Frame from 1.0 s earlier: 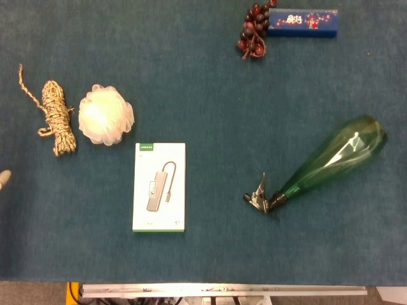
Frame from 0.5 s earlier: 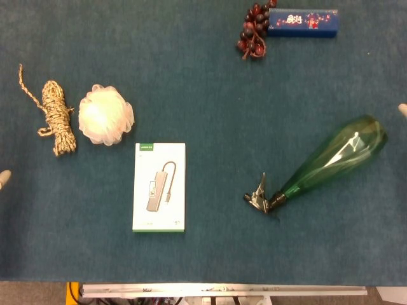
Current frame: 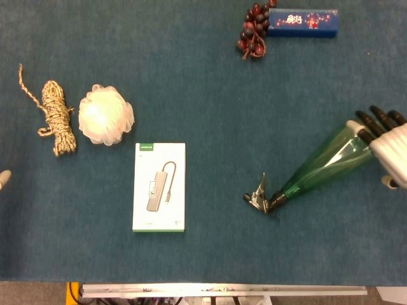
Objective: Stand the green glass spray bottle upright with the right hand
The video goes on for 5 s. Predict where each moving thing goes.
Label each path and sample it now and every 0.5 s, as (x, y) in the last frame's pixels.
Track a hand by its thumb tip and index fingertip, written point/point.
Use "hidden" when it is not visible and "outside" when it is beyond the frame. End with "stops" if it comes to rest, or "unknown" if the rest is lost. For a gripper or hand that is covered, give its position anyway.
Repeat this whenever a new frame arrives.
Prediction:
green spray bottle: (329, 161) (329, 161) (329, 161) (329, 161) (329, 161) (330, 162) (328, 162) (304, 156) (308, 125) (315, 120) (331, 112)
right robot hand: (383, 179)/(348, 123) (355, 182)/(310, 135) (343, 186)/(293, 147) (341, 187)/(290, 149) (338, 185)/(293, 152) (333, 183)/(296, 157) (327, 184)/(296, 155) (307, 173)/(291, 139) (298, 150)/(296, 108) (303, 141)/(310, 100) (317, 132)/(329, 92)

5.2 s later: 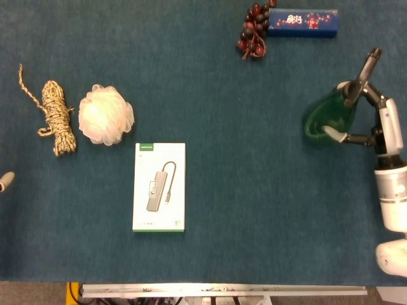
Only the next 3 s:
green spray bottle: (337, 109) (341, 114) (339, 110) (320, 82) (280, 67) (265, 72) (270, 71)
right robot hand: (323, 128)/(337, 88) (328, 133)/(342, 91) (328, 136)/(350, 78) (328, 142)/(356, 73) (325, 149)/(349, 79) (326, 157)/(334, 94) (331, 162)/(323, 109)

